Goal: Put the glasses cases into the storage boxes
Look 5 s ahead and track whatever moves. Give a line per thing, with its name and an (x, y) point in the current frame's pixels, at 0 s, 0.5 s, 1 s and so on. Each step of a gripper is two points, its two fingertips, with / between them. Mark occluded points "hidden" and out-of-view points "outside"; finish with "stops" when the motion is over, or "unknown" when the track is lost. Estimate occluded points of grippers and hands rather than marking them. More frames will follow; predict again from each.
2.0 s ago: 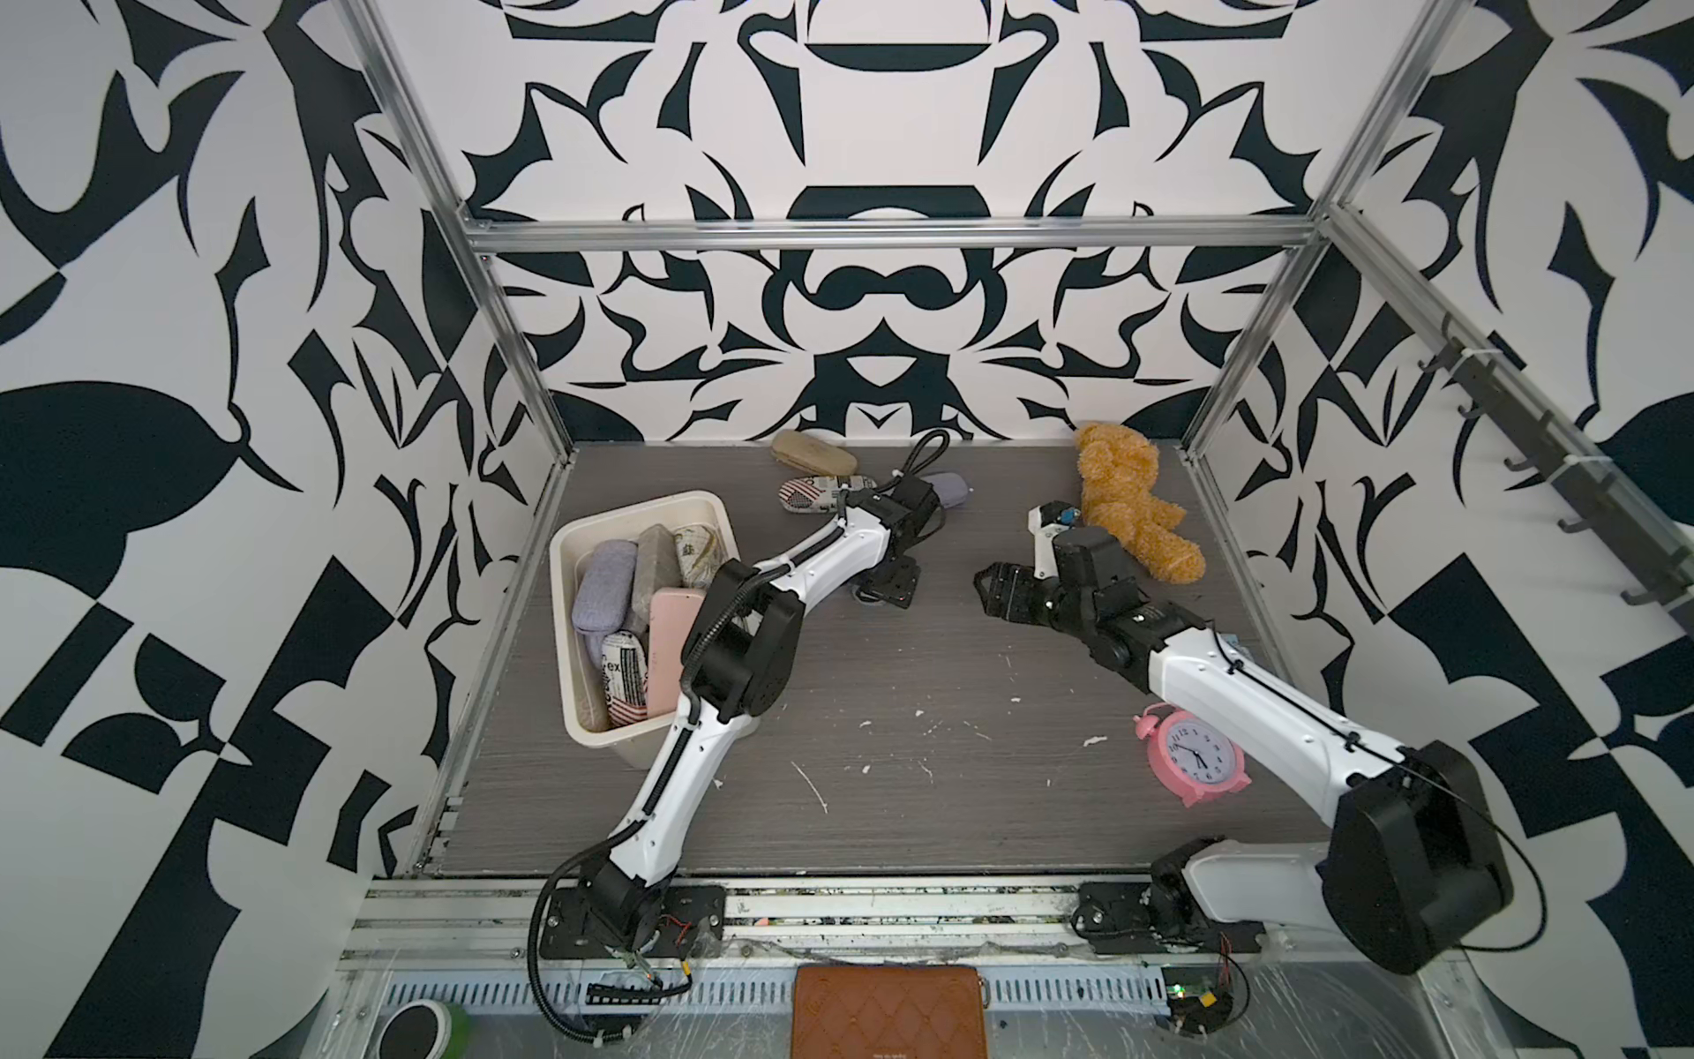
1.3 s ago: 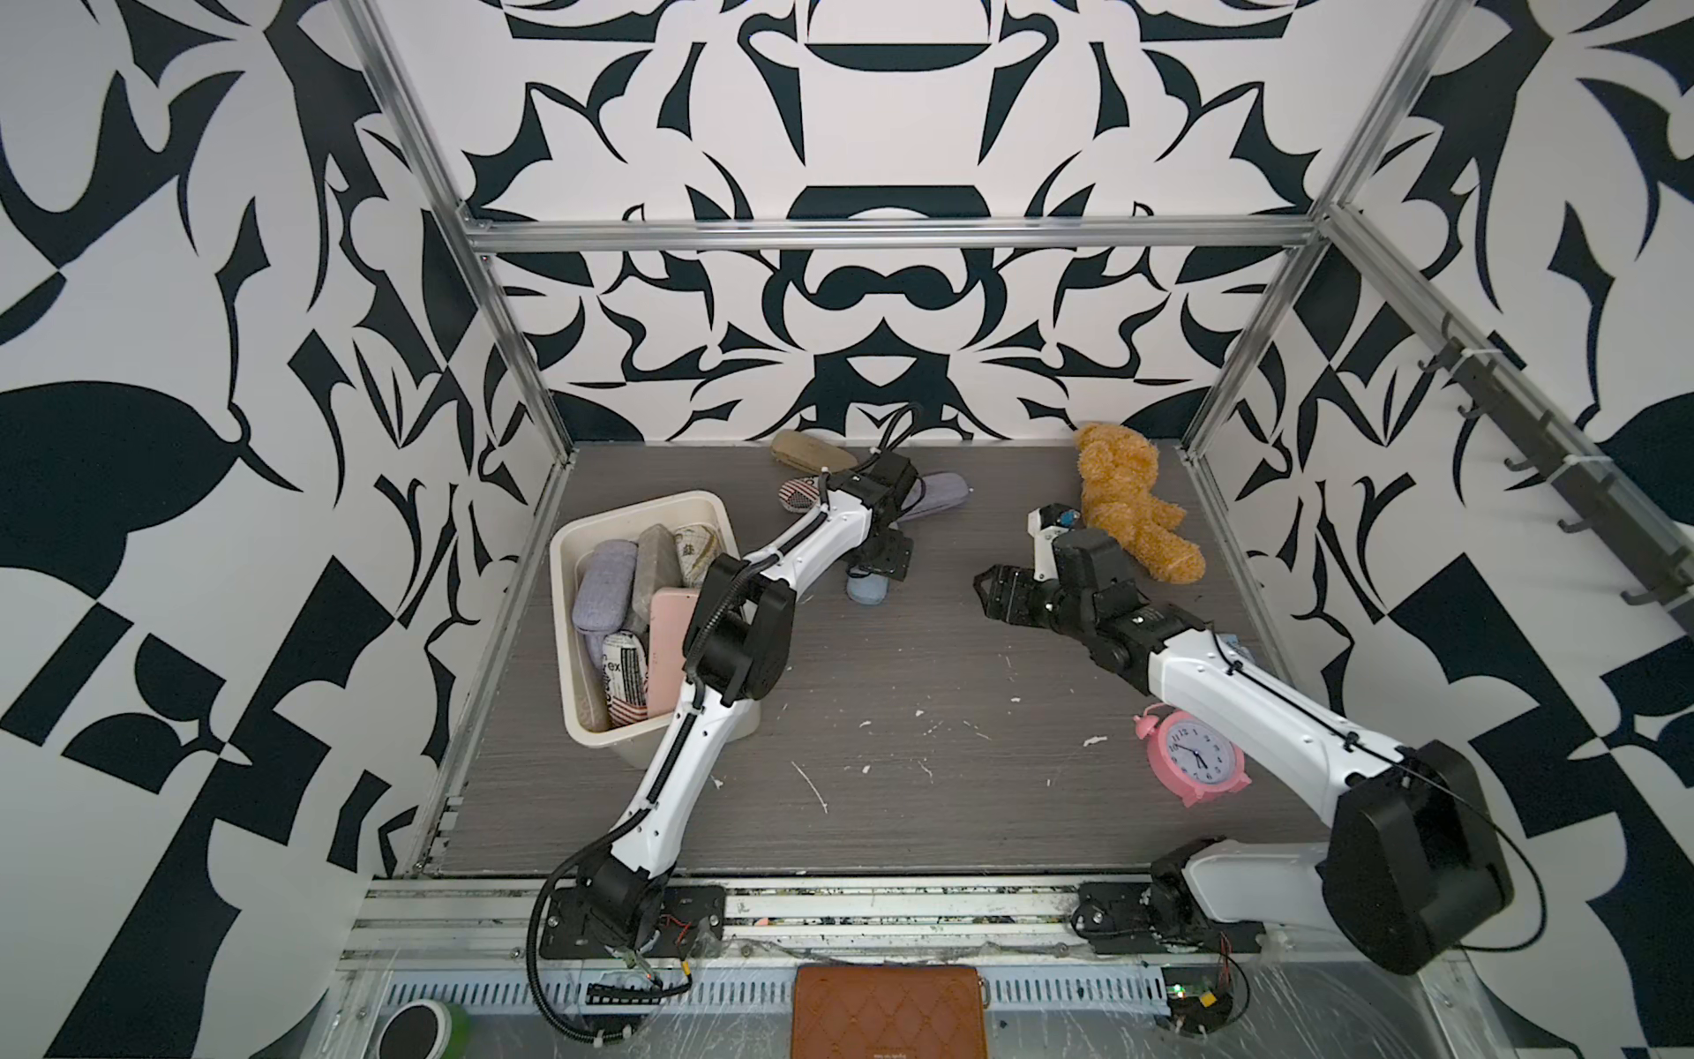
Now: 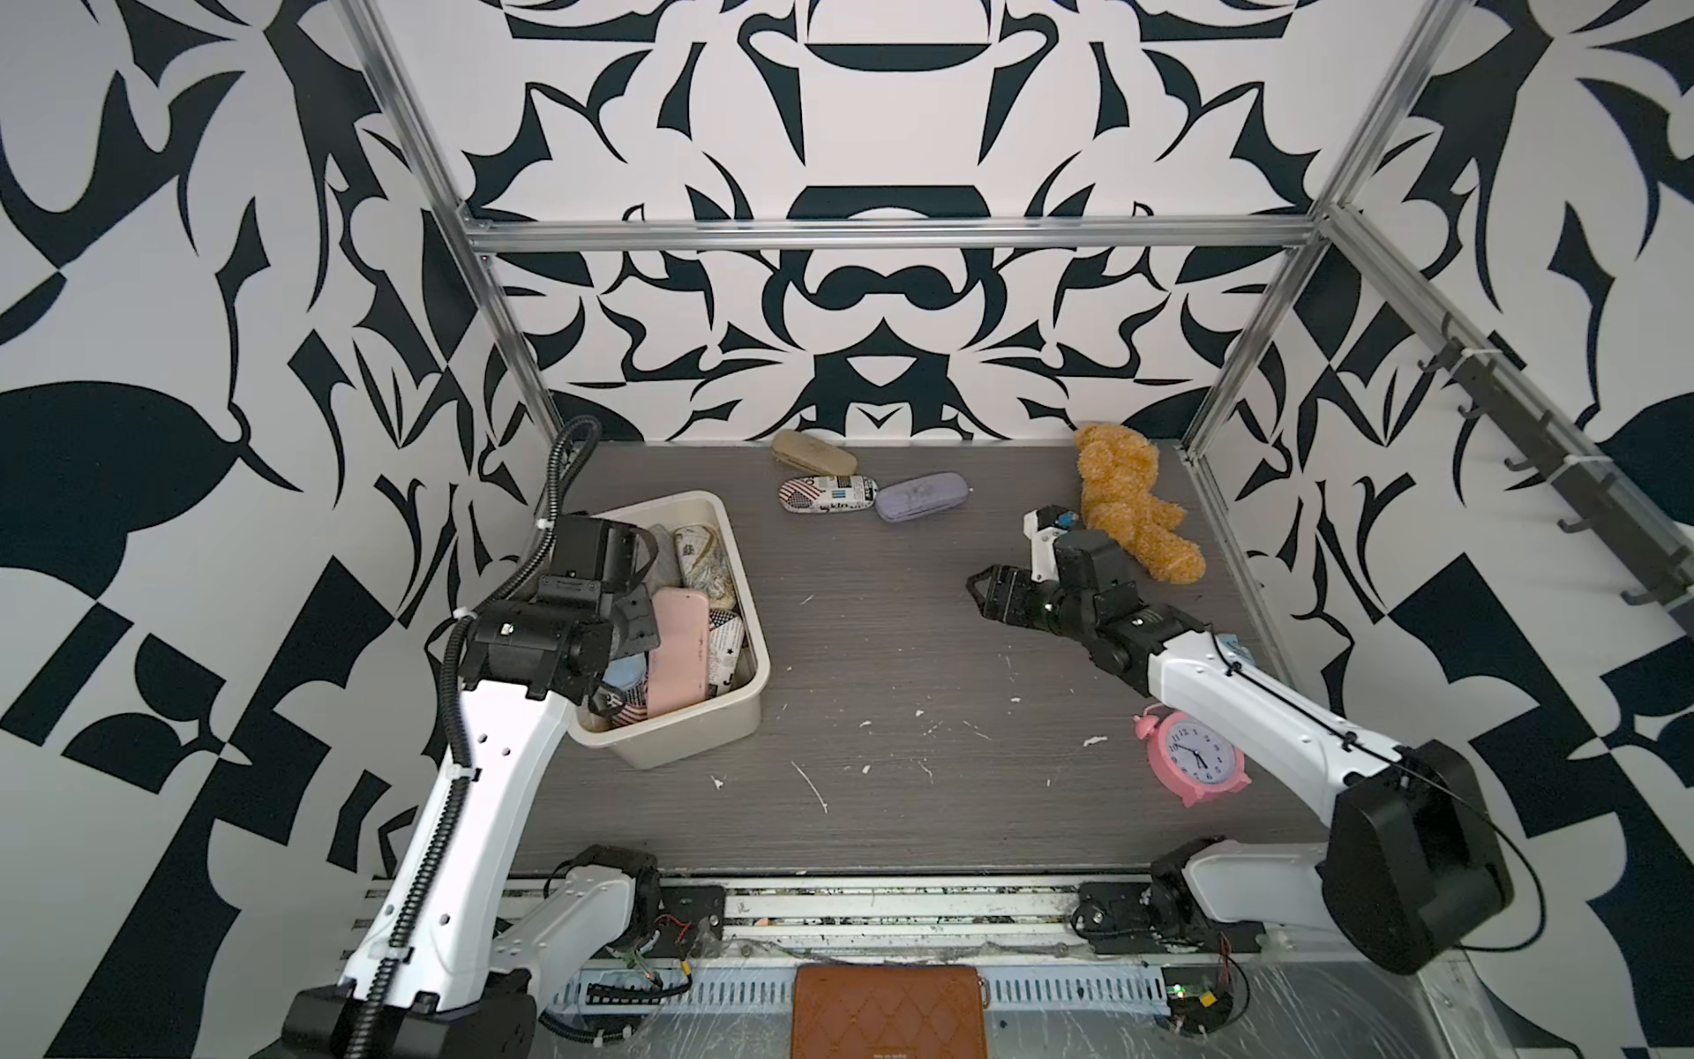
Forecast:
light blue glasses case: (619, 680) (617, 683) (617, 683) hidden hidden hidden (564, 633) stops
purple glasses case: (921, 495) (921, 495) (921, 495) (921, 495) (921, 495) (921, 495) (922, 495) (931, 495) (950, 503) (968, 512) (961, 516)
cream storage box: (659, 627) (659, 627) (659, 627) (648, 617) (629, 600) stops
robot's left gripper: (584, 628)/(638, 614) (565, 656)/(649, 634) (618, 613)/(698, 588) (620, 643)/(696, 614) (627, 628)/(703, 601) (732, 560)/(807, 554) (855, 498)/(914, 496) (880, 488)/(931, 484) (908, 509)/(959, 510) (909, 536)/(958, 539) (888, 517)/(942, 528)
robot's right gripper: (968, 580)/(1005, 587) (969, 578)/(1007, 584) (873, 662)/(894, 658) (735, 738)/(753, 732) (671, 704)/(689, 700) (773, 672)/(792, 668) (978, 583)/(1018, 587) (1002, 606)/(1042, 611) (1004, 608)/(1044, 613) (993, 532)/(1036, 541) (951, 503)/(1001, 513)

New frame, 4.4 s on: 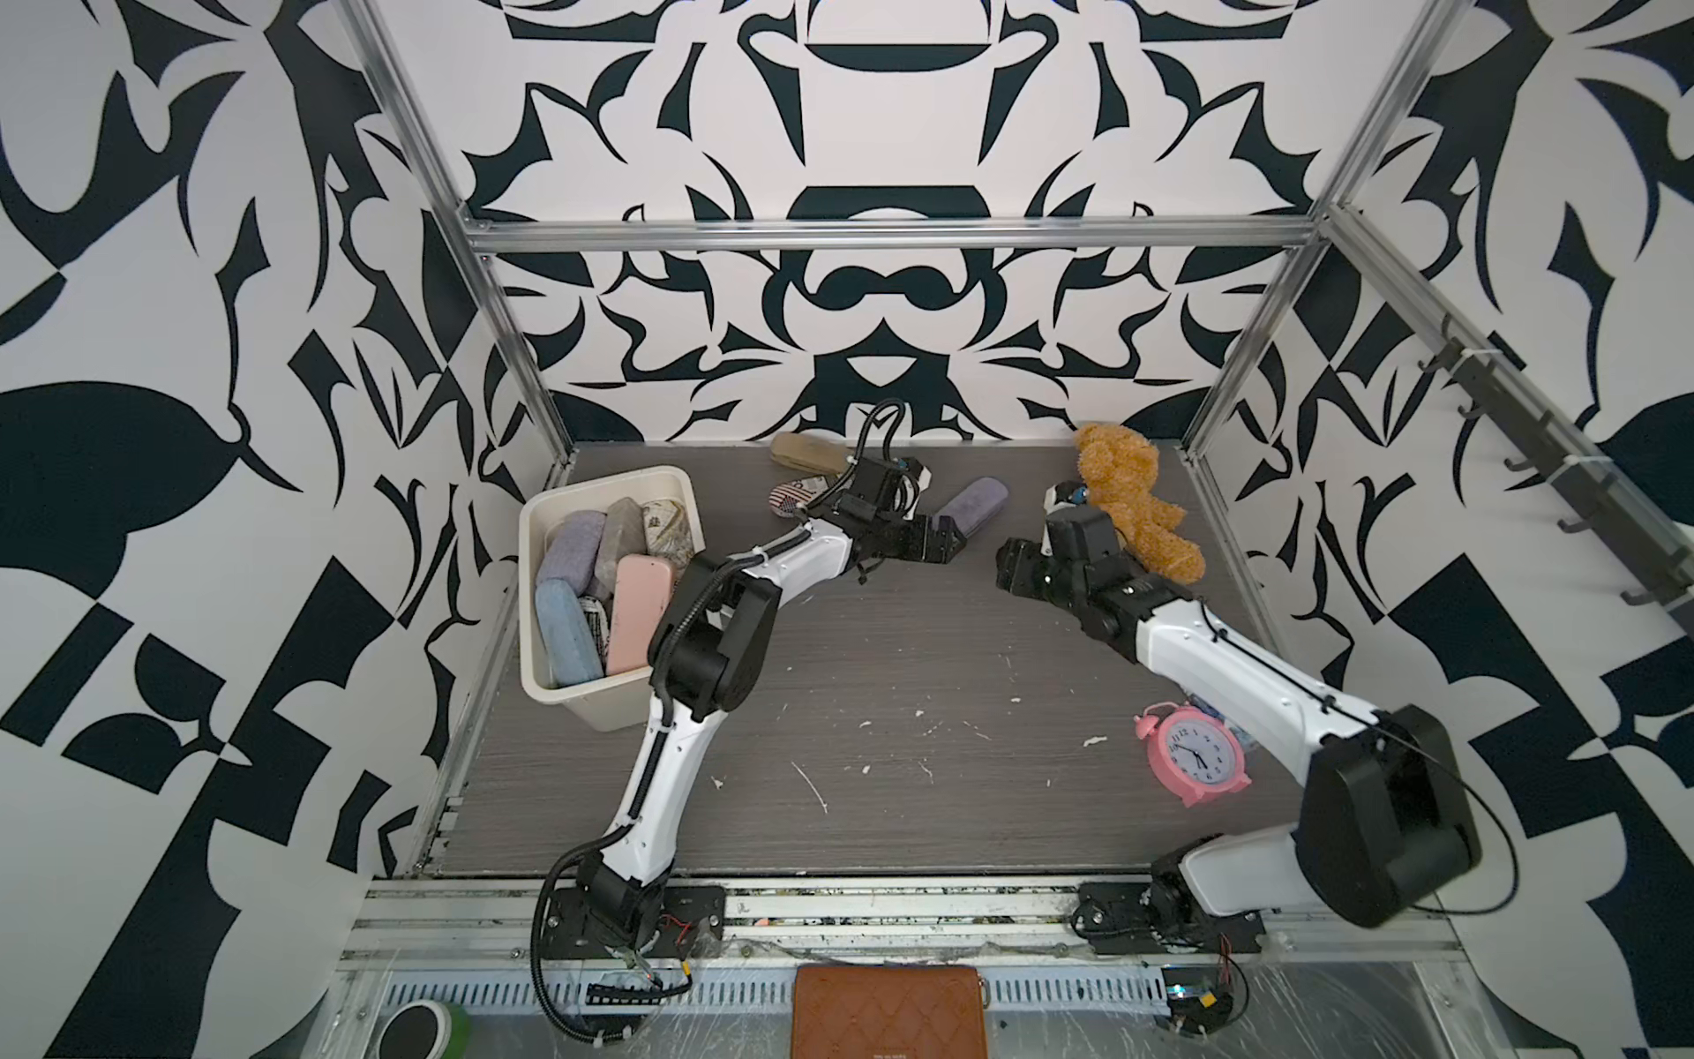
light blue glasses case: (564, 633) (564, 633) (564, 633) hidden hidden (564, 633) (564, 631) (562, 625) (559, 622) (553, 620) (523, 613)
purple glasses case: (969, 511) (962, 515) (965, 520) (983, 531) (863, 547) (675, 566) (613, 604) (604, 657) (601, 657) (591, 656) (548, 654)
cream storage box: (619, 596) (619, 596) (619, 596) (619, 596) (619, 596) (619, 596) (619, 596) (619, 596) (619, 596) (611, 595) (581, 594)
robot's left gripper: (915, 538)/(964, 541) (891, 519)/(944, 527) (840, 556)/(898, 570) (702, 572)/(775, 561) (555, 612)/(628, 566) (514, 622)/(572, 559) (502, 597)/(562, 533) (575, 559)/(630, 509) (756, 526)/(817, 506) (781, 652)/(847, 636) (684, 685)/(746, 648)
robot's right gripper: (998, 550)/(1040, 559) (955, 504)/(1005, 514) (943, 490)/(994, 505) (958, 513)/(991, 521) (864, 520)/(904, 519) (645, 610)/(682, 586) (594, 657)/(630, 603) (683, 608)/(727, 555) (897, 542)/(947, 536) (924, 551)/(971, 552) (933, 550)/(978, 550)

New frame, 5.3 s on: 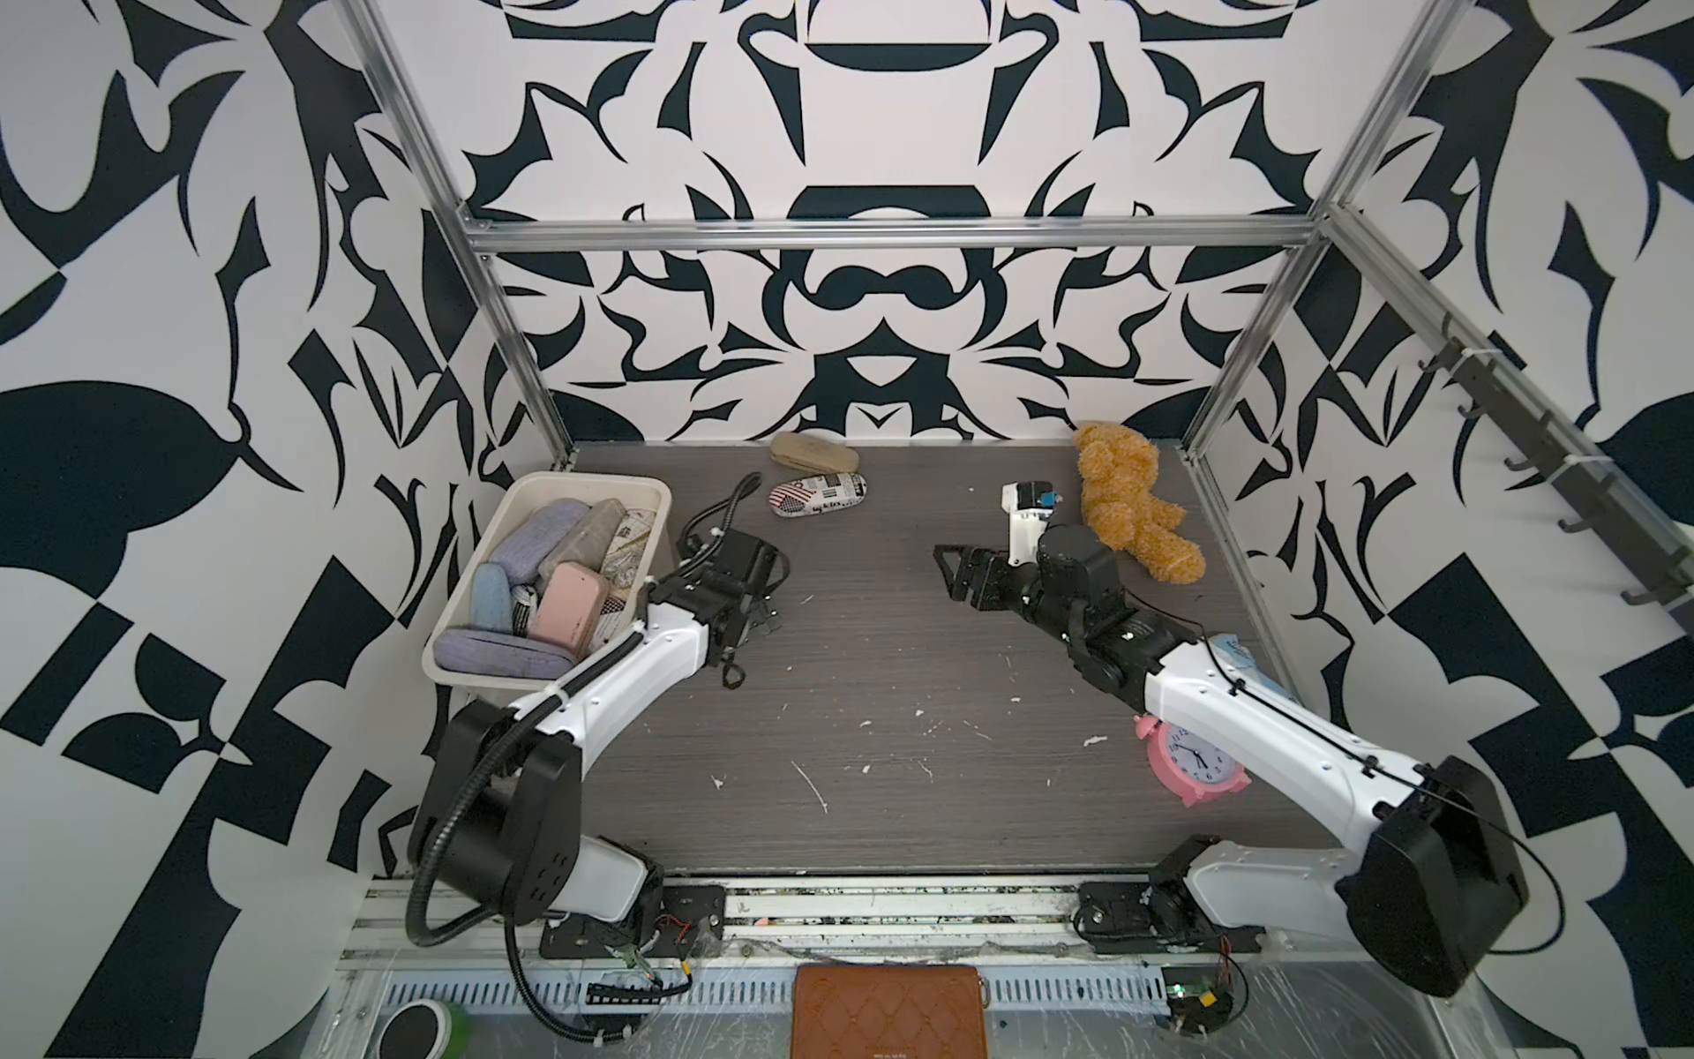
flag and newsprint glasses case: (815, 495) (815, 495) (817, 495) (818, 495) (834, 512) (849, 531) (847, 537) (850, 537) (829, 498) (699, 522) (627, 545)
robot's left gripper: (693, 639)/(758, 612) (792, 531)/(853, 527) (783, 485)/(838, 481) (783, 483)/(835, 474) (812, 520)/(865, 517) (828, 500)/(881, 515) (830, 520)/(868, 534) (834, 527)/(865, 539) (810, 469)/(848, 481) (624, 498)/(668, 502) (580, 522)/(649, 523)
robot's right gripper: (937, 550)/(982, 549) (959, 573)/(1006, 572) (968, 585)/(1017, 584) stops

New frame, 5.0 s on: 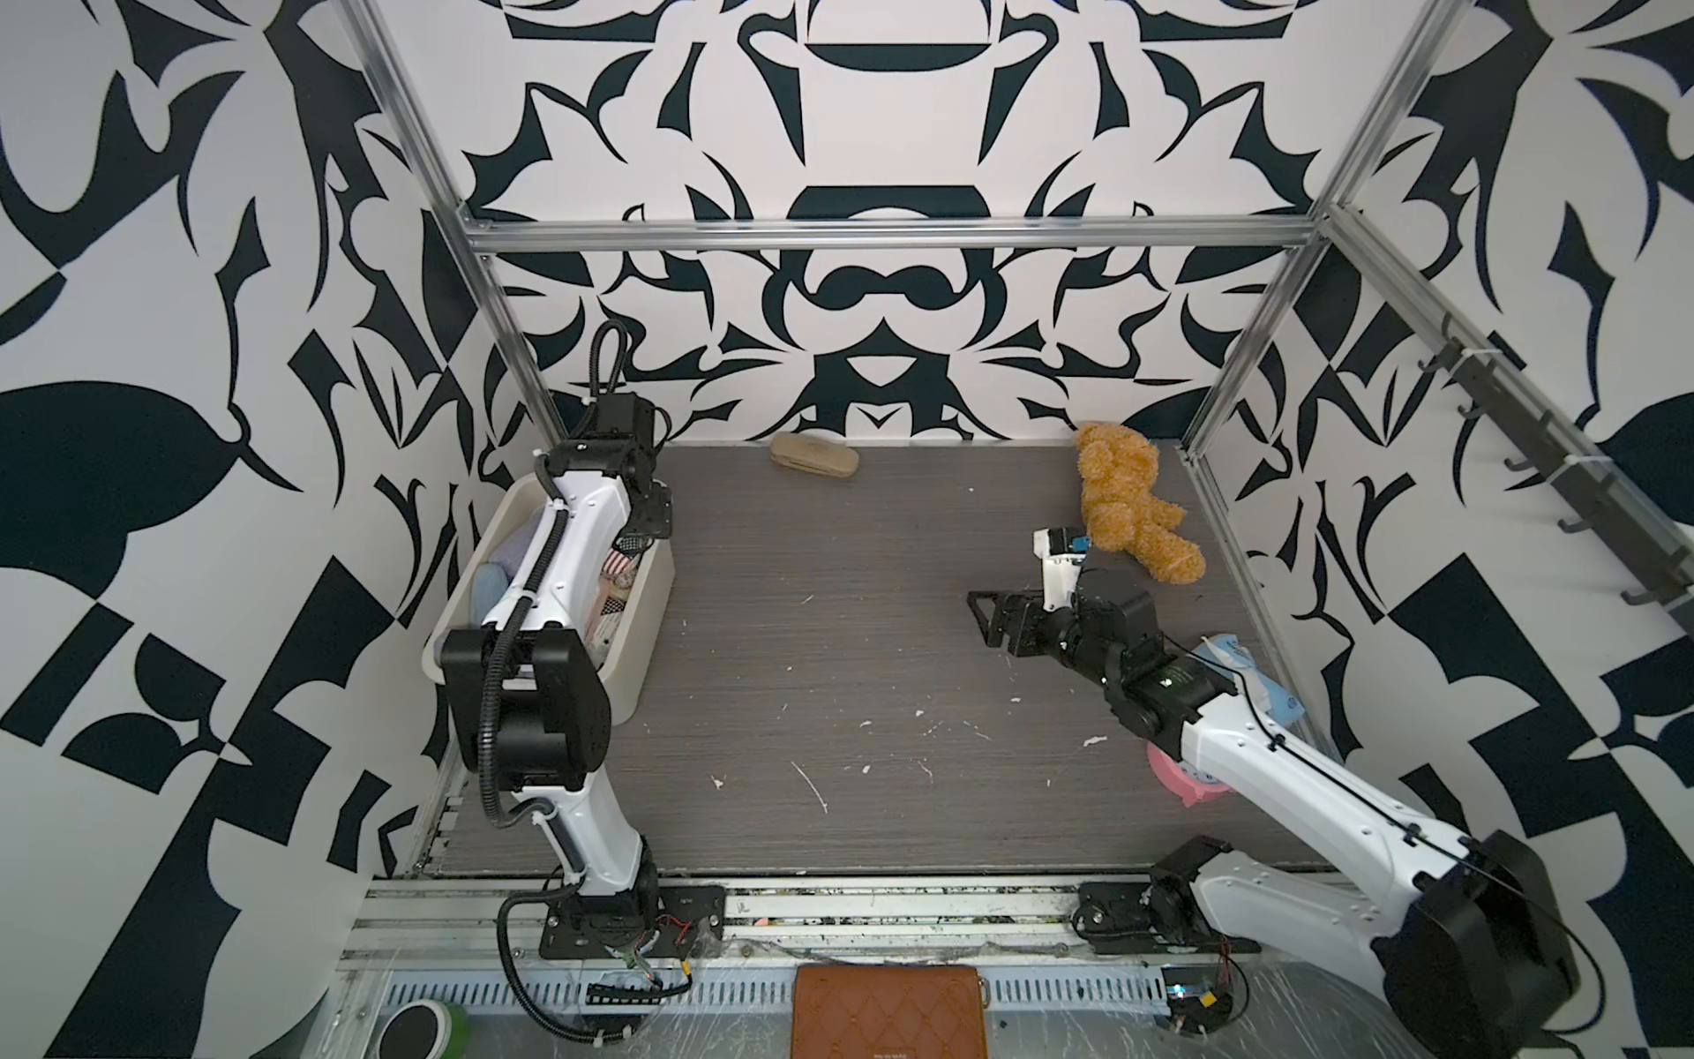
light blue glasses case: (490, 606) hidden (490, 606) (515, 621) (658, 603) hidden hidden (895, 588) (921, 598) (948, 609) (948, 609)
purple glasses case: (505, 654) (505, 654) (505, 654) (547, 667) (698, 653) (846, 633) (902, 632) (923, 636) (966, 643) (1000, 649) (1000, 649)
flag and newsprint glasses case: (627, 545) (622, 561) hidden hidden (855, 519) hidden hidden (1003, 527) (1015, 526) stops
cream storage box: (556, 596) (556, 596) (556, 596) (580, 605) (718, 597) (879, 586) (938, 586) (949, 587) (977, 590) (1000, 593) (1000, 593)
robot's left gripper: (580, 522)/(649, 523) (603, 537)/(647, 531) (614, 602)/(659, 595) (655, 601)/(670, 599) (793, 600)/(804, 601) (984, 607)/(1001, 610) (926, 496)/(978, 506) (780, 619)/(816, 612) (876, 631)/(914, 632) (790, 503)/(843, 484) (742, 479)/(776, 450)
robot's right gripper: (969, 597)/(1015, 594) (967, 598)/(1012, 595) (967, 599)/(1011, 596) (969, 598)/(1012, 595) (979, 590)/(1024, 589) (1009, 581)/(1060, 585) (1020, 583)/(1067, 588) (1022, 567)/(1072, 572) (1028, 562)/(1081, 569) (1026, 566)/(1082, 571) (1014, 568)/(1070, 570)

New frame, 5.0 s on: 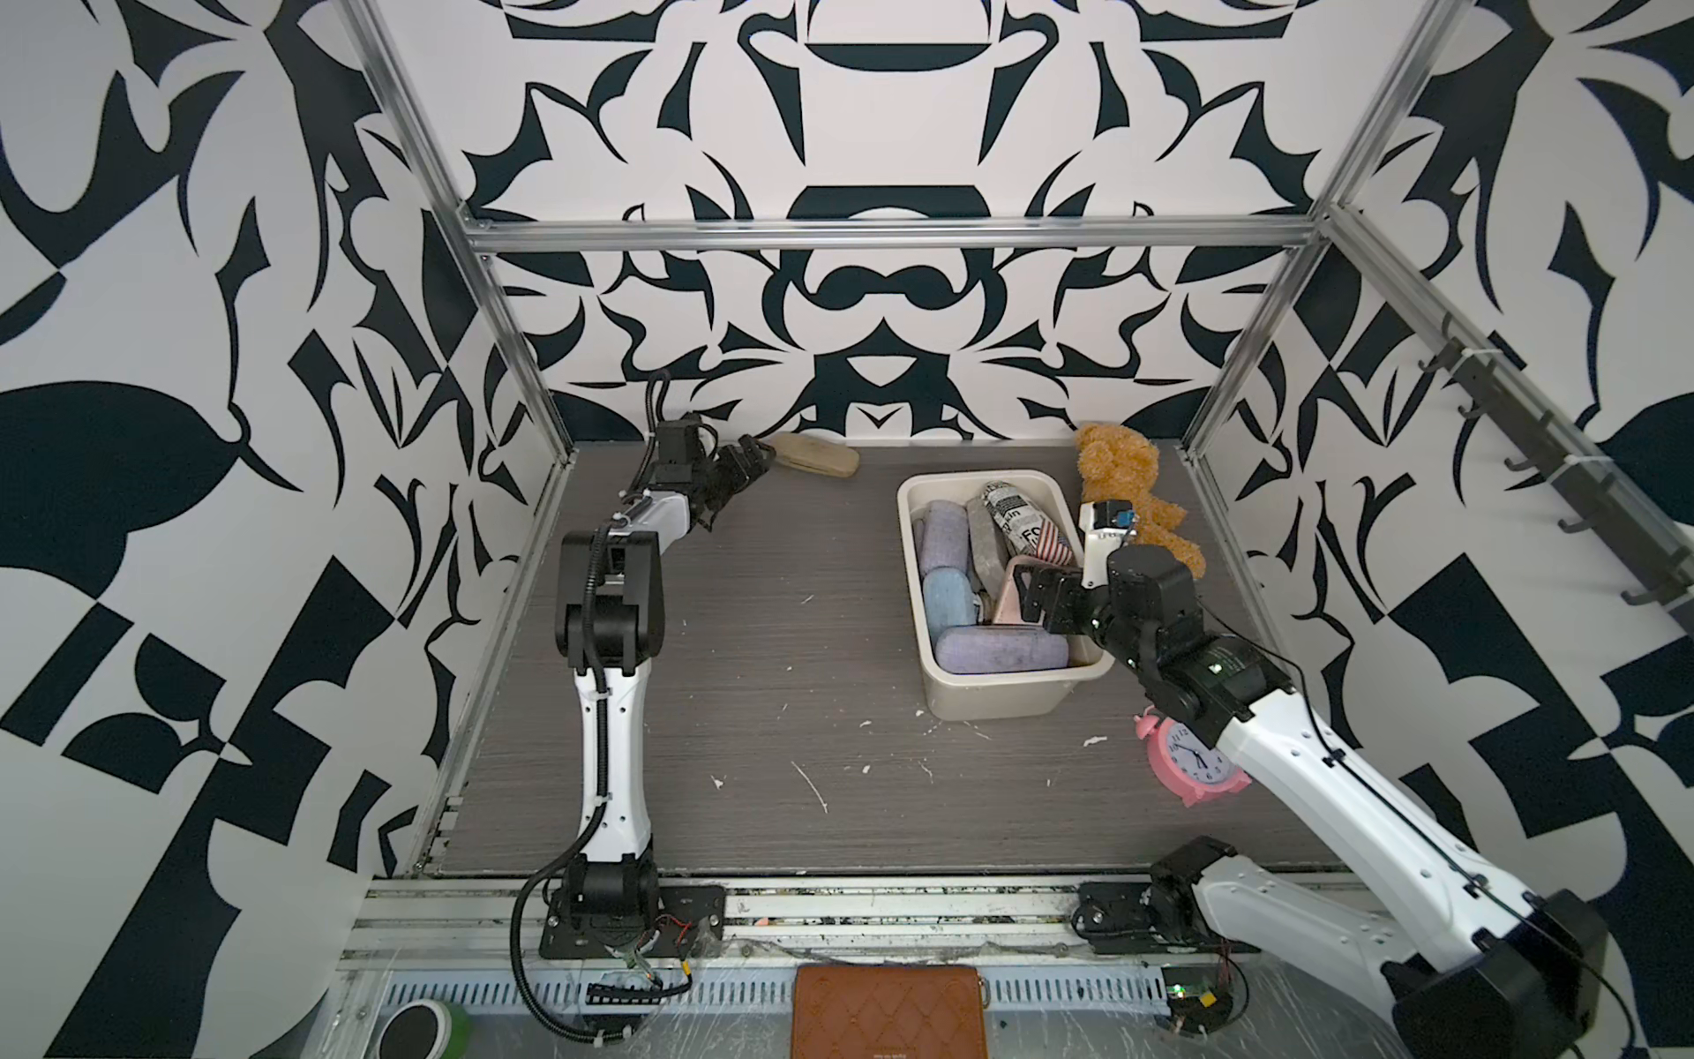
light blue glasses case: (948, 609) (948, 609) (948, 609) (948, 609) (948, 609) (948, 609) (943, 604) (933, 605) (889, 632) (734, 657) (654, 645)
purple glasses case: (1000, 649) (1000, 649) (1000, 649) (1000, 649) (1000, 649) (1000, 649) (992, 645) (978, 647) (938, 674) (789, 693) (709, 678)
flag and newsprint glasses case: (1027, 524) (1027, 524) (1027, 524) (1027, 524) (1027, 524) (1027, 524) (1029, 524) (1023, 528) (977, 544) (809, 550) (729, 539)
tan glasses case: (813, 455) (813, 455) (858, 465) (905, 477) stops
cream storage box: (1000, 593) (1000, 593) (1000, 593) (1000, 593) (1000, 593) (1000, 593) (999, 591) (989, 594) (946, 613) (788, 627) (709, 615)
robot's left gripper: (743, 479)/(777, 450) (754, 444)/(765, 406) (810, 446)/(816, 410) (863, 481)/(865, 451) (837, 492)/(839, 456) (895, 541)/(943, 514) (883, 566)/(942, 551) (870, 564)/(933, 554) (858, 575)/(896, 573) (692, 605)/(728, 588) (584, 584)/(631, 551)
robot's right gripper: (1014, 568)/(1070, 570) (1014, 571)/(1070, 574) (1019, 573)/(1074, 576) (1038, 550)/(1099, 556) (1086, 545)/(1116, 552) (1069, 599)/(1102, 607) (1067, 621)/(1073, 623) (1057, 626)/(1063, 627) (1022, 646)/(1029, 646) (859, 652)/(866, 651) (740, 620)/(763, 613)

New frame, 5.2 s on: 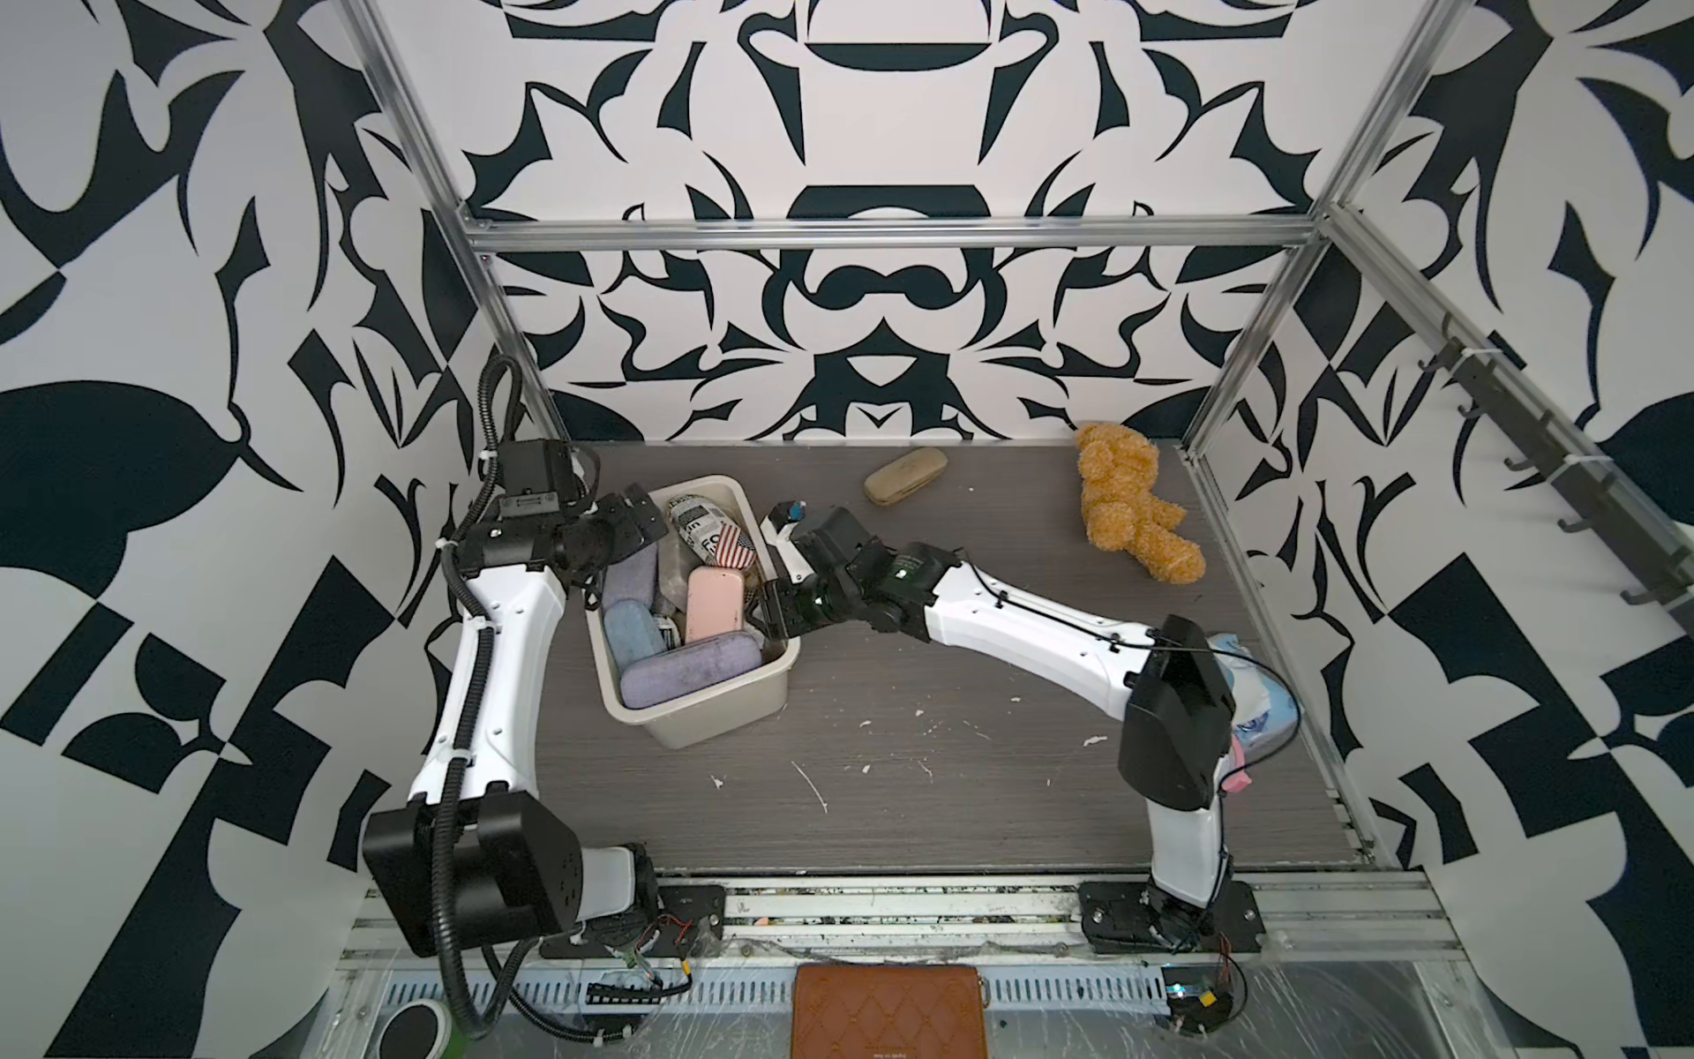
tan glasses case: (905, 477) (905, 477) (905, 477) (905, 477) (902, 477) (852, 498) (808, 519) (805, 523) (799, 518) (791, 517) (785, 519)
robot's left gripper: (596, 555)/(658, 516) (604, 551)/(668, 517) (648, 572)/(701, 538) (657, 570)/(707, 537) (667, 574)/(714, 539) (672, 574)/(717, 540) (656, 592)/(706, 555) stops
robot's right gripper: (741, 609)/(776, 598) (856, 462)/(904, 470) (897, 461)/(938, 478) (949, 439)/(977, 463) (934, 422)/(947, 448) (863, 458)/(874, 479) (837, 564)/(857, 577) (807, 519)/(848, 510) (805, 551)/(847, 531) (787, 545)/(824, 522) (762, 578)/(798, 551)

